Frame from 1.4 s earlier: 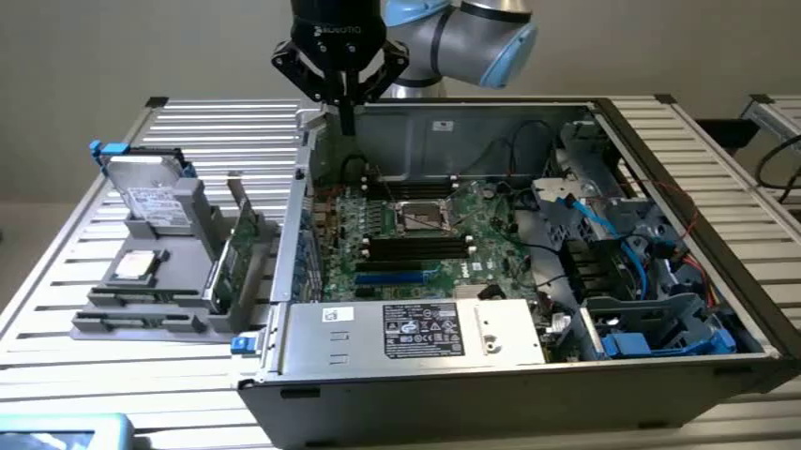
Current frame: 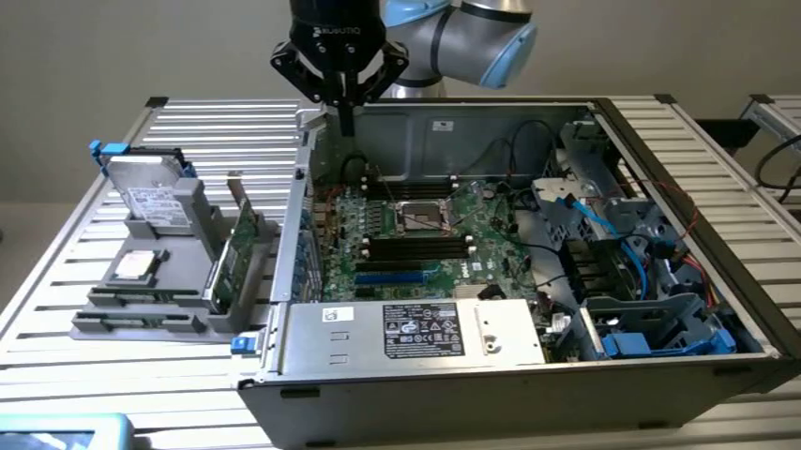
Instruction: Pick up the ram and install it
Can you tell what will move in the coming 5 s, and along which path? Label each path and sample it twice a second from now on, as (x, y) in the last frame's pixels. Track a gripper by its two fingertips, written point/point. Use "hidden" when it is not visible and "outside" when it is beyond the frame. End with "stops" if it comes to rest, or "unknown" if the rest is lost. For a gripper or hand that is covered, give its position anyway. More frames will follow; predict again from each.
gripper: (348, 132)/(348, 132) (340, 135)/(339, 135) (319, 136)/(319, 136) (298, 138)/(297, 138) (278, 145)/(277, 145) (259, 154)/(258, 154) (242, 165)/(241, 165) (230, 174)/(229, 174) (220, 181)/(220, 181) (209, 187)/(208, 187) (193, 192)/(192, 192)

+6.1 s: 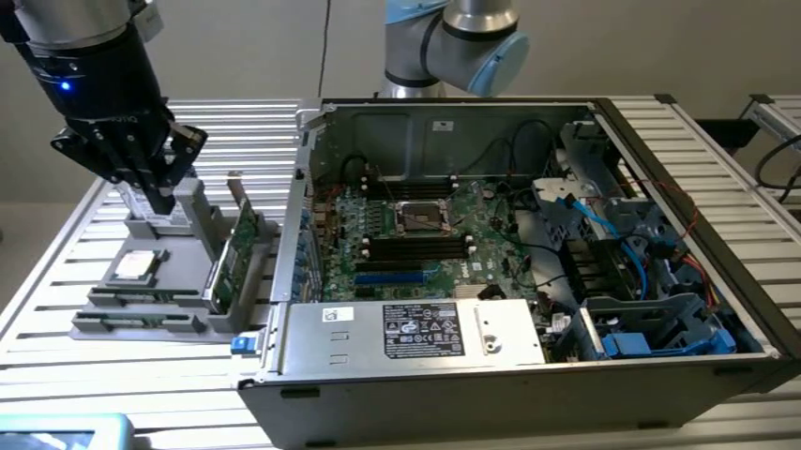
gripper: (165, 210)/(164, 210) (147, 214)/(146, 214) (132, 219)/(132, 219) (115, 221)/(115, 221) (96, 222)/(95, 222) (87, 223)/(86, 223) stops

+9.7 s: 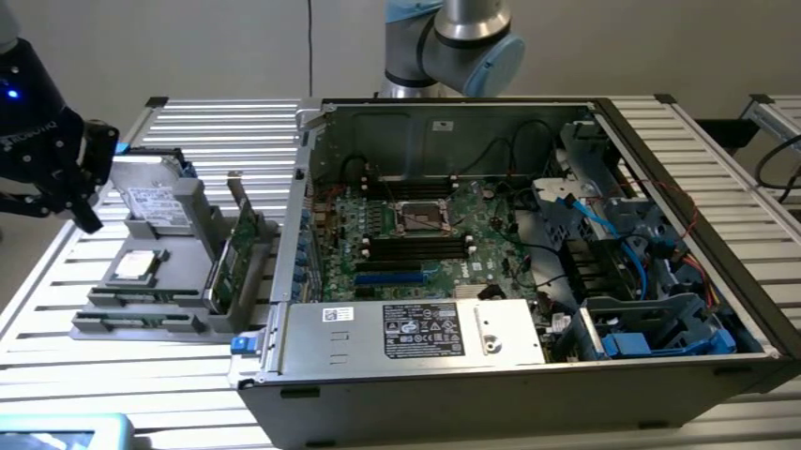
gripper: (91, 229)/(90, 229) (92, 230)/(92, 230) (94, 231)/(93, 232) (95, 232)/(94, 233) (96, 232)/(95, 233) (96, 232)/(96, 233) (96, 232)/(96, 233) (96, 232)/(96, 233) (101, 227)/(92, 239) (105, 226)/(89, 249) (107, 237)/(90, 260)

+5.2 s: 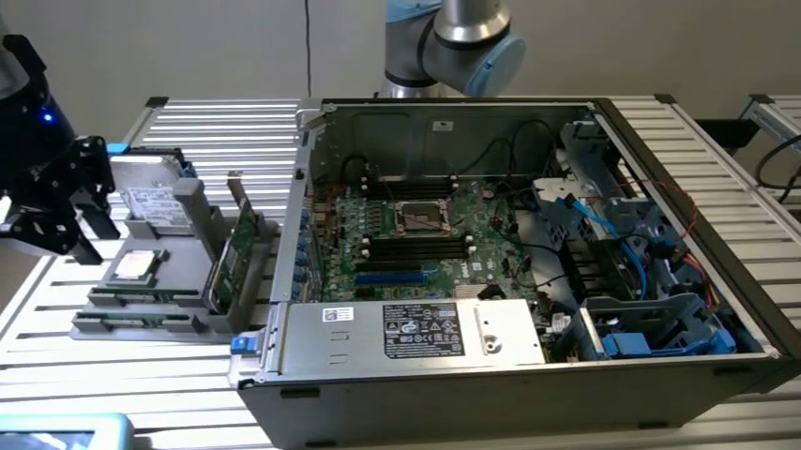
gripper: (109, 240)/(92, 264) (114, 246)/(98, 270) (118, 253)/(103, 277) (123, 258)/(108, 282) (126, 262)/(112, 286) (128, 267)/(114, 291) (132, 273)/(118, 297) (135, 278)/(121, 302) (138, 284)/(125, 308) (141, 290)/(128, 313) (144, 294)/(131, 318)

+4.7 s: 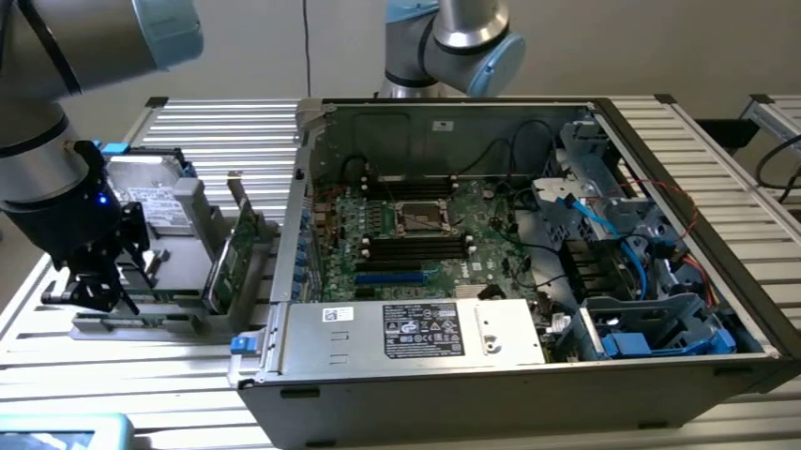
green RAM stick: (135, 321) (135, 321) (135, 321) (135, 321) (135, 321) (135, 321) (135, 321) (133, 318) (129, 311) (120, 302) (115, 296)
gripper: (143, 292)/(129, 315) (146, 297)/(133, 321) (148, 303)/(135, 327) (152, 306)/(140, 329) (154, 307)/(142, 330) (155, 308)/(143, 332) (155, 311)/(145, 331) (149, 318)/(147, 322) (141, 310)/(140, 312) (132, 301)/(130, 303) (121, 292)/(120, 294)

